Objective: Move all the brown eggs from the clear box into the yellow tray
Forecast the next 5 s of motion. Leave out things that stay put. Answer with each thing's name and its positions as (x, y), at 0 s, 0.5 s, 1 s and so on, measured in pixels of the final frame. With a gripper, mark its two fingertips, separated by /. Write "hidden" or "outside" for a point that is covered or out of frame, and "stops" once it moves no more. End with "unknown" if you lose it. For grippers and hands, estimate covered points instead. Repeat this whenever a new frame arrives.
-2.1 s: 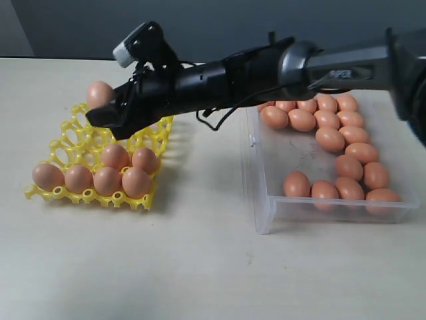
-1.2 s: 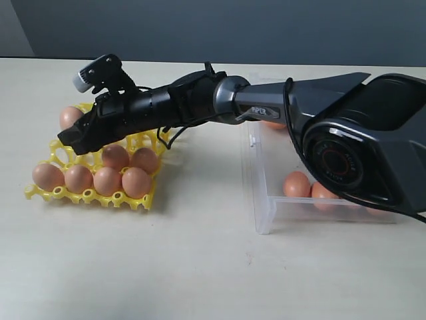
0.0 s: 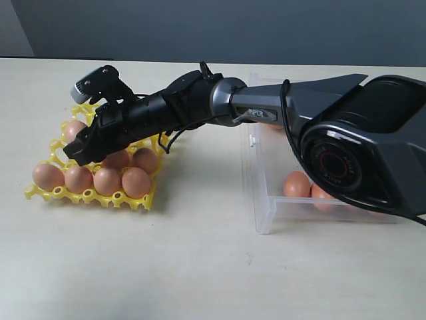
brown egg: (77, 133) (77, 135) (83, 136) (89, 148) (89, 152) stops
brown egg: hidden hidden hidden hidden (330, 139) (330, 139) (331, 139) (334, 138) (334, 135) (308, 128) (230, 108)
brown egg: hidden hidden hidden hidden (302, 120) (302, 120) (301, 120) (300, 121) (296, 123) (293, 122) (292, 121)
robot's right gripper: (65, 153)/(84, 137) (66, 154)/(85, 138) (73, 155)/(92, 138) (74, 158)/(96, 138) (83, 117)/(106, 95) (275, 99)/(297, 87) (319, 139)/(340, 125) (323, 145)/(344, 133) (320, 146)/(341, 134) (294, 137)/(316, 127) (212, 115)/(234, 108)

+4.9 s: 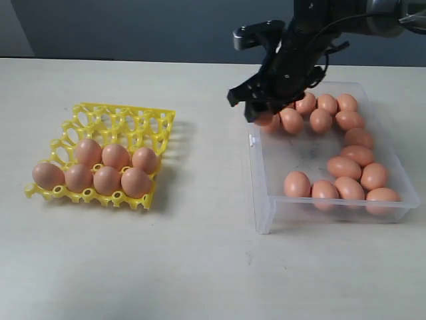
brown egg: (89, 153) (89, 153) (89, 153) (89, 153) (89, 153) (89, 153) (90, 155) (90, 155) (98, 155) (117, 158) (121, 158)
brown egg: (264, 114) (96, 85) (41, 112) (45, 121) (50, 131) (59, 150) (61, 151) (61, 151) (68, 151) (85, 152) (92, 155)
yellow egg tray: (106, 155) (106, 155) (106, 155) (106, 155) (106, 155) (106, 155) (106, 155) (106, 155) (114, 156) (133, 159) (137, 159)
robot's right gripper: (242, 119)/(265, 111) (89, 100)/(111, 89) (32, 125)/(53, 112) (42, 128)/(63, 116) (41, 132)/(62, 120) (45, 133)/(69, 118) (43, 131)/(66, 116) (75, 141)/(86, 126) (66, 161)/(77, 144) (89, 168)/(100, 151) (75, 145)/(84, 126)

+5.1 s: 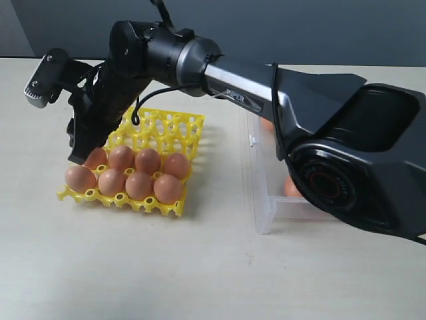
brown egg: hidden (329, 125) (329, 125) (329, 125) (327, 120) (325, 113) (323, 105) (260, 106) (196, 111) (169, 123) (171, 128)
robot's right gripper: (73, 146)/(82, 126) (129, 94)/(144, 77) (235, 59)/(247, 49) (323, 118)/(335, 110) (310, 123)/(333, 108) (323, 130)/(346, 117) (308, 114)/(333, 107) (228, 75)/(254, 68) (191, 129)/(212, 119) (159, 140)/(177, 127) (167, 143)/(186, 132)

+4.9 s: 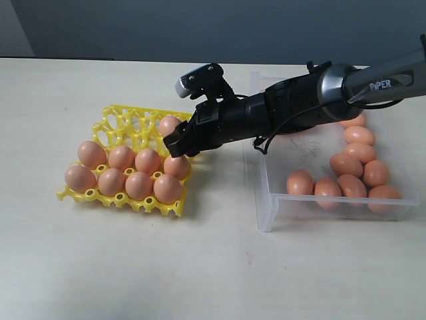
brown egg: (171, 128) (172, 128) (174, 129) (177, 140) stops
brown egg: (346, 165) (346, 165) (346, 165) (346, 165) (346, 165) (346, 165) (346, 166) (346, 165) (342, 162) (324, 145) (276, 99)
robot's right gripper: (165, 143)/(184, 132) (168, 143)/(186, 132) (168, 143)/(186, 132) (169, 144)/(193, 130) (190, 68)/(219, 48) (328, 116)/(353, 107) (341, 150)/(363, 137) (335, 170)/(353, 158) (333, 171)/(351, 158) (326, 177)/(345, 163) (291, 138)/(313, 127)

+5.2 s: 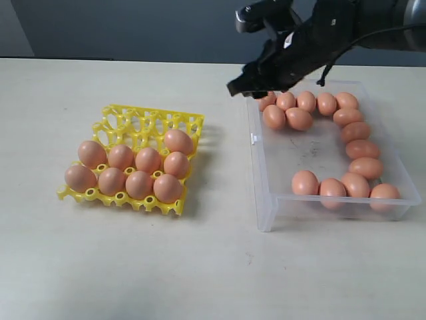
brown egg: (256, 81) (217, 70) (216, 91) (205, 80) (185, 93) (184, 109) (188, 107) (189, 109) (190, 115) (187, 125) (186, 125)
robot's right gripper: (243, 93)/(266, 83) (188, 97)/(211, 87) (198, 99)/(222, 94) (188, 80)/(206, 79) (160, 113)/(176, 109) (171, 119)/(187, 113) (175, 117)/(191, 111) (173, 121)/(190, 115) (172, 123)/(190, 116) (171, 110)/(191, 101) (204, 99)/(227, 86)

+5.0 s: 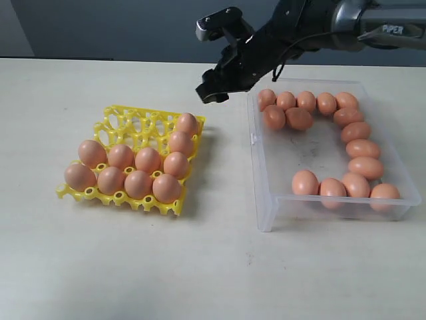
brown egg: (274, 117) (273, 117) (272, 117) (251, 110) (168, 86) (158, 107) (154, 117) (155, 118) (156, 120) (155, 125) (154, 128)
brown egg: (299, 119) (299, 119) (299, 120) (300, 124) (309, 128) (325, 131) (331, 133) stops
robot's right gripper: (204, 99)/(227, 86) (290, 114)/(314, 98) (282, 128)/(303, 112) (289, 130)/(309, 116) (139, 99)/(160, 89) (139, 121)/(159, 113) (138, 122)/(159, 114) (139, 121)/(159, 113) (139, 123)/(159, 113) (140, 134)/(160, 124) (139, 137)/(160, 125)

